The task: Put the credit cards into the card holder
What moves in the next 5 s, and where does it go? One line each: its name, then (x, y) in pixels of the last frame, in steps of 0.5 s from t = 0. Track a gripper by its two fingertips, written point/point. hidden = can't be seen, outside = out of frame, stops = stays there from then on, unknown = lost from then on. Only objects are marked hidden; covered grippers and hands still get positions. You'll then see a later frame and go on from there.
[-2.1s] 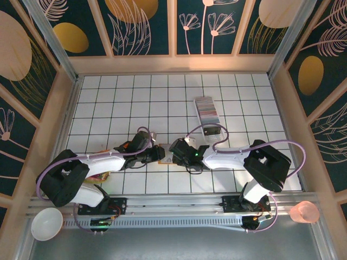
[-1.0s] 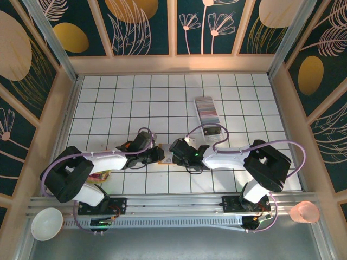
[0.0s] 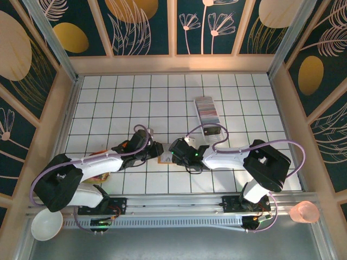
robot's left gripper: (159, 149)/(162, 148) (153, 155)/(157, 154) (153, 155)/(156, 154) (154, 157)/(157, 156) (154, 156)/(159, 155) (151, 153)/(156, 151) stops
robot's right gripper: (177, 157)/(184, 158) (173, 155)/(180, 157) (170, 153)/(177, 155) (171, 151)/(179, 152) (177, 152)/(187, 154) (175, 150)/(184, 152) (170, 150)/(180, 152) (165, 149)/(174, 151) (166, 149)/(175, 150) (172, 150)/(182, 152) (168, 152)/(178, 153)

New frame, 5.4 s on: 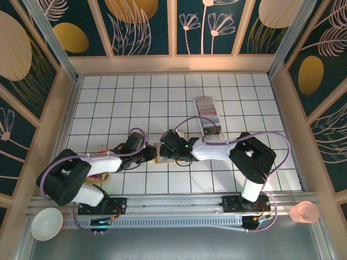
orange card holder with clear sleeves: (171, 152) (171, 153) (170, 153) (168, 153) (168, 153) (166, 153) stops
robot's left gripper: (154, 153)/(156, 153) (154, 154)/(156, 153) (152, 155)/(153, 155) (150, 154)/(151, 153) (150, 153)/(151, 153) (144, 153)/(147, 152) (136, 150)/(139, 149) (135, 152)/(137, 150) (141, 155)/(142, 154) (152, 151)/(152, 151) (153, 153)/(153, 153)
robot's right gripper: (164, 151)/(173, 153) (158, 149)/(166, 151) (153, 149)/(160, 151) (151, 146)/(158, 148) (158, 149)/(166, 150) (154, 153)/(162, 153) (151, 156)/(159, 154) (154, 155)/(158, 155) (159, 156)/(160, 156) (162, 154)/(163, 154) (168, 153)/(171, 153)

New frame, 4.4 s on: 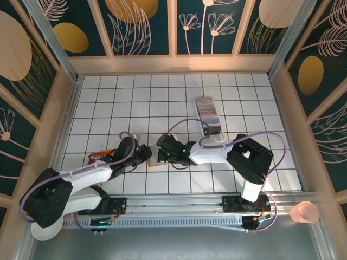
robot's right gripper: (162, 155)/(162, 155) (165, 153)/(167, 153) (183, 147)/(187, 147) (190, 128)/(201, 114) (220, 130)/(224, 113) (214, 132)/(214, 117) (211, 131)/(210, 120) (212, 129)/(211, 124) (212, 127)/(212, 123) (214, 127)/(214, 127) (207, 124)/(207, 124)

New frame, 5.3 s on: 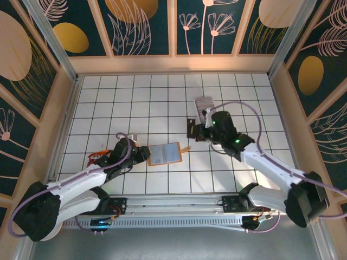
black credit card: (191, 128) (168, 146) (166, 151) (165, 151) (164, 152) (162, 153) (161, 154) (159, 154) stops
robot's left gripper: (143, 152)/(148, 151) (146, 156)/(148, 155) stops
robot's right gripper: (193, 128)/(193, 128) (169, 145)/(169, 145) (168, 150)/(168, 150) (168, 151)/(168, 151) (165, 151)/(165, 151) (164, 152)/(164, 152) (163, 153)/(163, 153) (159, 153)/(160, 154) (163, 152)/(168, 153) (158, 153)/(162, 153) (159, 152)/(163, 152)

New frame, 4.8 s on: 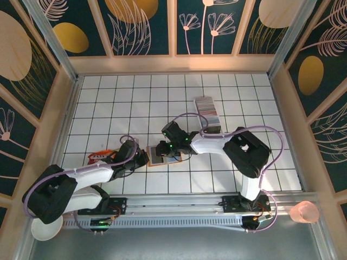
robot's right gripper: (158, 153)/(161, 154) (160, 154)/(164, 154) (158, 154)/(162, 154) (158, 151)/(163, 151) (168, 156)/(175, 156) (169, 157)/(175, 157) (161, 156)/(168, 157) (154, 154)/(161, 155) (147, 150)/(153, 151) (163, 128)/(168, 128) (202, 130)/(208, 115)

